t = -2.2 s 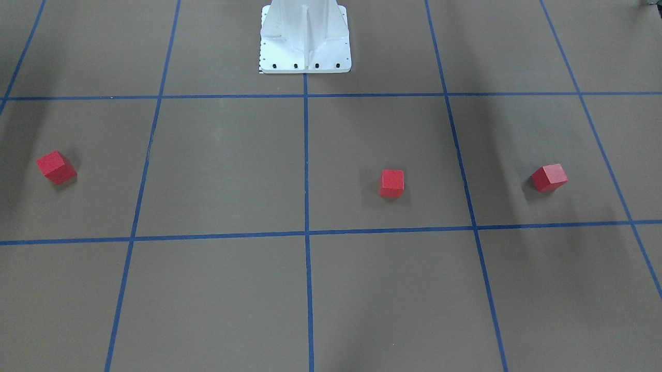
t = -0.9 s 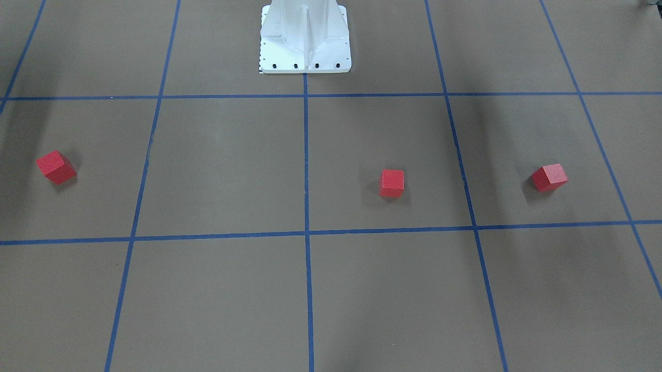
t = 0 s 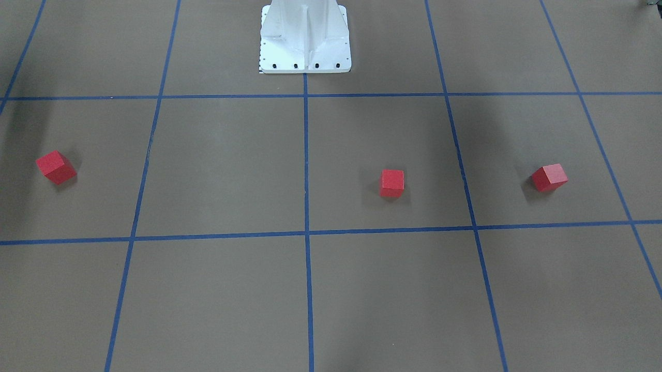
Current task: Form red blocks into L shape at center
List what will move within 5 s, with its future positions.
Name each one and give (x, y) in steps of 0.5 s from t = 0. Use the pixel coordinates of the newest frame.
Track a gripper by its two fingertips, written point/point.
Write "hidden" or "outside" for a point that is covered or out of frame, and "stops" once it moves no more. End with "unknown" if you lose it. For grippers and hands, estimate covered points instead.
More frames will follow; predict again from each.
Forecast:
red cube block: (57, 167) (57, 167) (57, 167) (57, 167) (57, 167) (57, 167) (57, 167) (88, 168) (151, 170) (210, 170) (260, 167)
robot's right gripper: outside outside outside (39, 157)/outside (61, 151)/(24, 170) (68, 153)/(32, 170) (70, 157)/(37, 171) (69, 161)/(48, 170) (132, 172)/(109, 179) (268, 161)/(245, 163) (331, 160)/(310, 161)

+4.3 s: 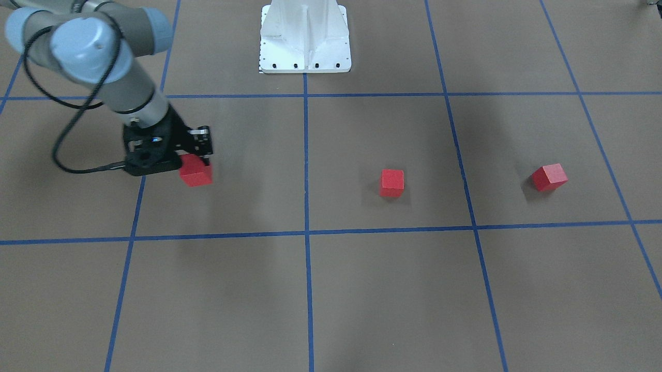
red cube block: (194, 170) (244, 168) (294, 165) (312, 164) (307, 165) stops
robot's left gripper: outside outside outside outside outside outside outside outside (636, 194)/(590, 179) (489, 190)/(451, 177) (426, 176)/(390, 173)
robot's right gripper: (227, 162)/(204, 165) (323, 161)/(301, 162) (331, 161)/(310, 162) (323, 162)/(302, 162) (318, 162)/(297, 163) (317, 163)/(297, 163) (324, 160)/(292, 161) (317, 174)/(277, 174) (160, 238)/(109, 241) outside outside

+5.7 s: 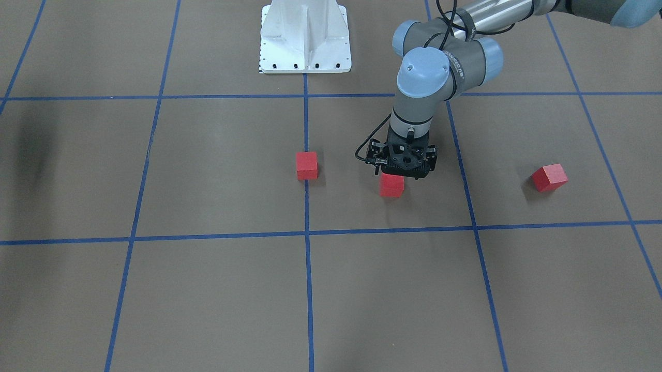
robot's left gripper: (414, 178)/(378, 174) (412, 185)/(377, 179) (411, 189)/(377, 185) (400, 188)/(379, 185) (375, 183)/(354, 179) (341, 196)/(318, 195) (324, 193)/(302, 193) (319, 188)/(298, 188) (317, 185)/(296, 185) stops

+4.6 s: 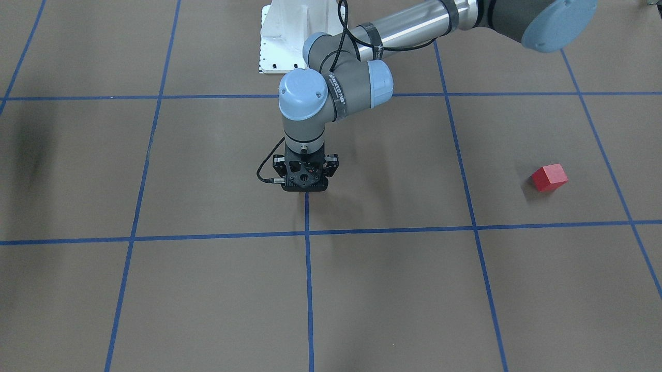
robot's left gripper: (317, 183)/(295, 183) (316, 183)/(295, 183) (316, 182)/(295, 182) (316, 182)/(295, 182) (316, 183)/(295, 182) (316, 183)/(295, 182) (317, 184)/(296, 184) (317, 184)/(296, 184) (319, 184)/(295, 183) (321, 183)/(293, 183) (343, 191)/(305, 186)

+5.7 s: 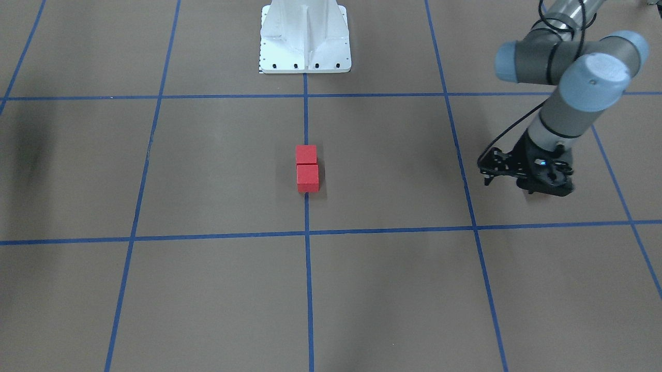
red cube block: hidden hidden hidden (549, 178) (547, 178) (544, 178) (529, 180) (485, 188) (443, 189) (405, 177) (375, 173)
robot's left gripper: (522, 192)/(482, 184) (575, 180)/(537, 176) (580, 184)/(545, 183) (579, 184)/(545, 183) (574, 183)/(545, 183) (563, 182)/(540, 181) (547, 186)/(526, 183) (497, 205)/(474, 191) (431, 196)/(412, 179) (402, 186)/(388, 168) (376, 182)/(369, 162)

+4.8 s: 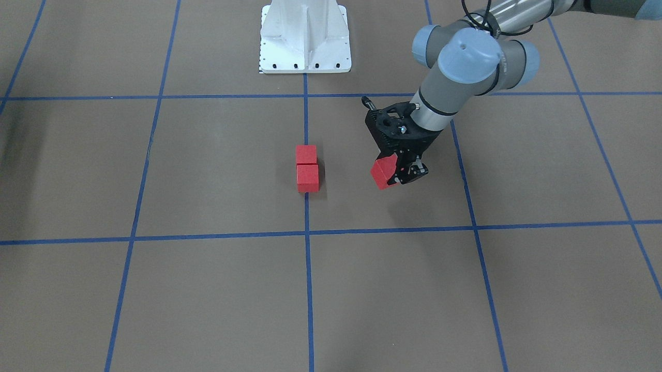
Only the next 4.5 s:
red cube block: (386, 172) (365, 175) (346, 178) (336, 175) (330, 173) stops
robot's left gripper: (390, 184)/(380, 165) (367, 183)/(362, 163) (345, 191)/(341, 171) (332, 188)/(330, 168) (325, 182)/(324, 163) stops

